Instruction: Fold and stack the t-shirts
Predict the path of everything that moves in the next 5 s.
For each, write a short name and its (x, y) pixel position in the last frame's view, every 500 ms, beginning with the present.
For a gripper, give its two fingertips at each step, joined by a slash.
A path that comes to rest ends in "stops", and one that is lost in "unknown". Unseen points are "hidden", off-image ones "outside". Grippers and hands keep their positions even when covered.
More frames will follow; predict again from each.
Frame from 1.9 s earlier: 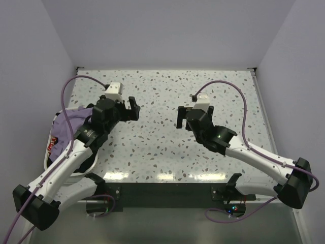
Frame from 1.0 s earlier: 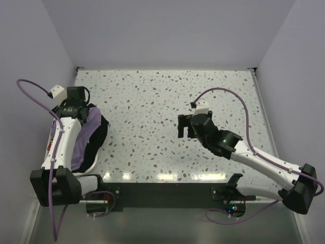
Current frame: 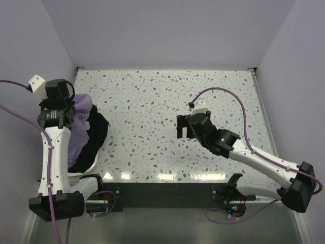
purple t-shirt: (73, 129) (66, 97) (124, 97) (165, 106) (175, 110) (181, 113) (184, 115) stops
robot's left gripper: (61, 105)/(61, 105) (50, 52)/(50, 52) (127, 36)/(127, 36) (188, 85)/(188, 85) (206, 90)/(206, 90) (207, 91)/(214, 91) (143, 106)/(151, 102) (123, 127)/(129, 123) (123, 130)/(129, 125) (127, 125)/(127, 125) (126, 122)/(126, 122)
robot's right gripper: (177, 128)/(195, 124) (174, 118)/(192, 115) (178, 108)/(197, 106) (185, 115)/(205, 115) (185, 124)/(204, 124) (189, 125)/(208, 126) (197, 122)/(213, 127) (193, 125)/(208, 130) (193, 126)/(208, 132) (192, 128)/(207, 133) (193, 130)/(201, 134)

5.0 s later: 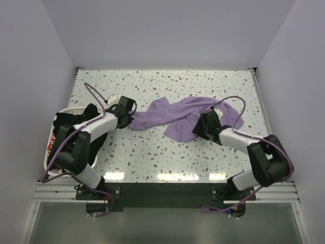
purple t-shirt: (185, 115) (186, 114) (178, 102) (184, 103) (179, 84) (181, 81) (185, 100) (185, 111) (185, 113) (185, 113) (182, 113)
robot's left gripper: (126, 122)/(126, 122) (124, 112)/(124, 112) (110, 79)/(110, 79) (98, 61)/(98, 61) (119, 22)/(119, 22) (108, 56)/(108, 56) (120, 123)/(123, 120) (116, 126)/(121, 122) (139, 92)/(145, 89) (147, 92)/(152, 90) (134, 95)/(139, 92)
robot's right gripper: (194, 131)/(200, 134) (202, 120)/(202, 120) (226, 92)/(226, 92) (264, 70)/(264, 70) (240, 32)/(240, 32) (246, 66)/(246, 66) (218, 127)/(231, 136) (220, 129)/(232, 139) (220, 103)/(231, 112) (218, 97)/(230, 104) (207, 90)/(219, 94)

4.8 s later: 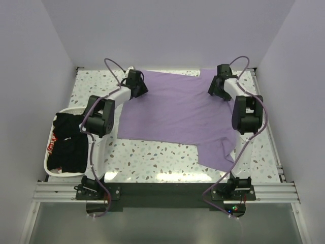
purple t-shirt: (184, 113) (179, 111) (176, 110) (176, 110) (176, 110) (176, 110) (174, 111) stops
white laundry basket: (73, 142) (73, 142) (73, 142) (73, 142) (73, 142) (73, 142) (73, 142) (73, 142) (73, 142) (73, 142) (66, 142)
black t-shirt: (77, 139) (77, 139) (77, 139) (77, 139) (77, 139) (77, 139) (77, 139) (77, 139) (77, 139) (77, 139) (70, 139)
robot's left gripper: (141, 93)/(146, 90) (127, 95)/(131, 91) (127, 92)/(134, 87) (182, 136)/(189, 137) (195, 150)/(201, 154) (194, 150)/(197, 152) (189, 152)/(189, 152) (182, 151)/(187, 154) (145, 134)/(152, 132) (113, 141)/(118, 136) (104, 142)/(109, 136)
robot's right gripper: (213, 94)/(225, 99) (198, 87)/(212, 90) (206, 85)/(222, 89) (216, 125)/(230, 133) (217, 124)/(231, 132) (217, 124)/(230, 132) (217, 123)/(231, 132) (213, 134)/(227, 143) (205, 147)/(217, 155) (199, 151)/(211, 156) (198, 151)/(210, 156)

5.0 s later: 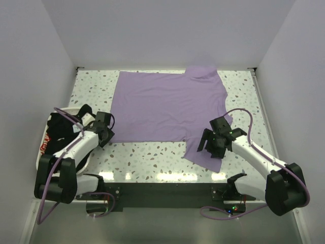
purple t-shirt: (173, 111) (173, 111) (173, 111) (173, 111) (173, 110) (173, 111) (172, 109) (171, 105) (170, 103) stops
robot's left gripper: (104, 142)/(109, 136) (107, 145)/(113, 139) (111, 140)/(112, 139) (113, 139)/(113, 139) (111, 139)/(112, 139) (108, 138)/(108, 138) (110, 128)/(110, 128) (116, 113)/(117, 113) (112, 114)/(112, 113) (110, 115)/(110, 114) (110, 111)/(110, 111)
robot's right gripper: (198, 151)/(210, 156) (199, 151)/(212, 156) (205, 154)/(217, 160) (209, 164)/(219, 169) (212, 159)/(212, 159) (215, 157)/(215, 157) (211, 141)/(211, 141) (203, 111)/(203, 111) (207, 103)/(207, 103) (212, 101)/(212, 101) (214, 99)/(214, 99)

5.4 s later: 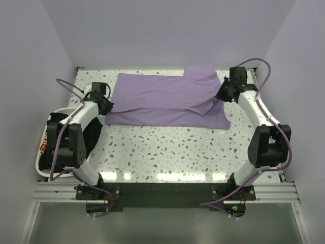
robot's left gripper: (109, 109)/(110, 109) (112, 107)/(112, 106) (112, 107)/(115, 105) (110, 108)/(119, 100) (116, 114)/(124, 107) stops
robot's right gripper: (217, 97)/(217, 97) (217, 94)/(217, 94) (215, 94)/(215, 94) (210, 90)/(217, 94) (200, 107)/(207, 110) (201, 109)/(206, 111) (201, 108)/(201, 108) (194, 98)/(194, 98) (186, 93)/(192, 96) (195, 87)/(202, 90) (204, 94)/(206, 95)

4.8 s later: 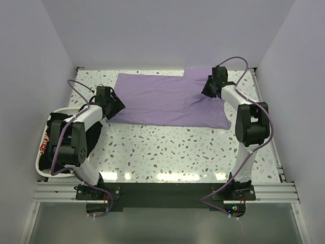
purple t-shirt: (170, 100) (170, 100) (170, 100) (170, 100) (170, 100) (170, 100) (171, 100) (174, 104) (177, 112) (177, 115) (177, 116)
robot's left gripper: (116, 114)/(124, 107) (116, 114)/(124, 107) (112, 117)/(121, 109) (111, 121)/(114, 118) (111, 124)/(112, 122) (109, 126)/(113, 122) (111, 124)/(111, 124) (113, 124)/(113, 124) (111, 138)/(111, 138) (108, 127)/(114, 120) (121, 82)/(128, 79)
robot's right gripper: (203, 92)/(205, 93) (203, 95)/(205, 96) (197, 92)/(205, 96) (208, 93)/(217, 98) (216, 121)/(224, 128) (221, 126)/(228, 133) (225, 126)/(225, 126) (235, 125)/(235, 125) (239, 137)/(240, 138) (229, 123)/(241, 133) (215, 84)/(227, 90)

